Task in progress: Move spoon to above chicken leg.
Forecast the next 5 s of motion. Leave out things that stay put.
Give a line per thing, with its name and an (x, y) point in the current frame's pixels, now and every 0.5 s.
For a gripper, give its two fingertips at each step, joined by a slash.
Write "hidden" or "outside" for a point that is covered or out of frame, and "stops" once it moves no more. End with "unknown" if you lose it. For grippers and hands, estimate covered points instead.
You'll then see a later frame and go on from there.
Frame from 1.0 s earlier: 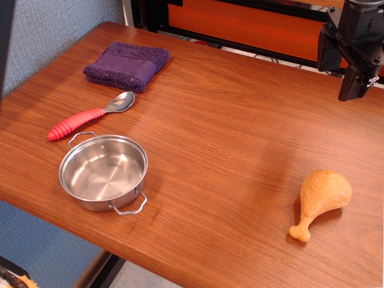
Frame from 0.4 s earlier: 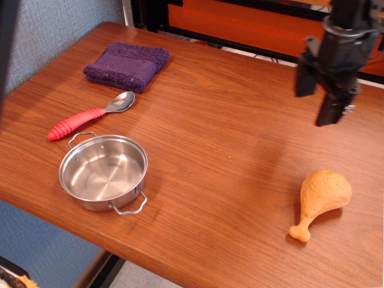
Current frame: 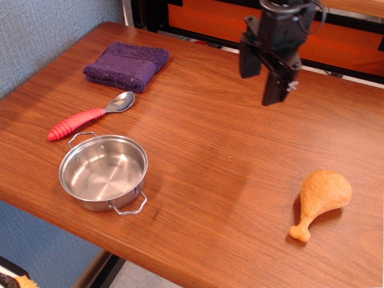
red-handled spoon: (91, 115) (91, 115) (91, 115) (91, 115) (91, 115) (91, 115) (92, 115) (112, 96) (154, 81) (241, 92) (286, 124)
black robot gripper: (250, 76)/(272, 103) (160, 76)/(179, 100) (83, 80)/(104, 99) (60, 98)/(83, 116) (70, 110)/(92, 129) (75, 115)/(93, 129) (81, 118)/(90, 126) (102, 96)/(106, 106) (142, 82)/(141, 91) (228, 91)/(223, 100) (276, 121)/(268, 130)

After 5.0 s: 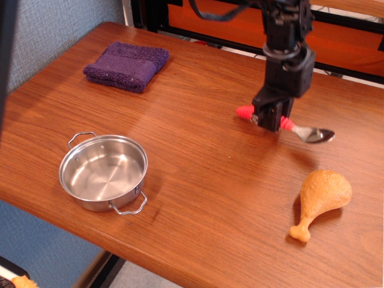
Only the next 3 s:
black robot gripper: (276, 121)/(268, 130) (281, 123)/(269, 134) (284, 122)/(265, 139) (273, 92)/(262, 117) (227, 74)/(237, 104) (148, 69)/(173, 93) (57, 77)/(93, 89)

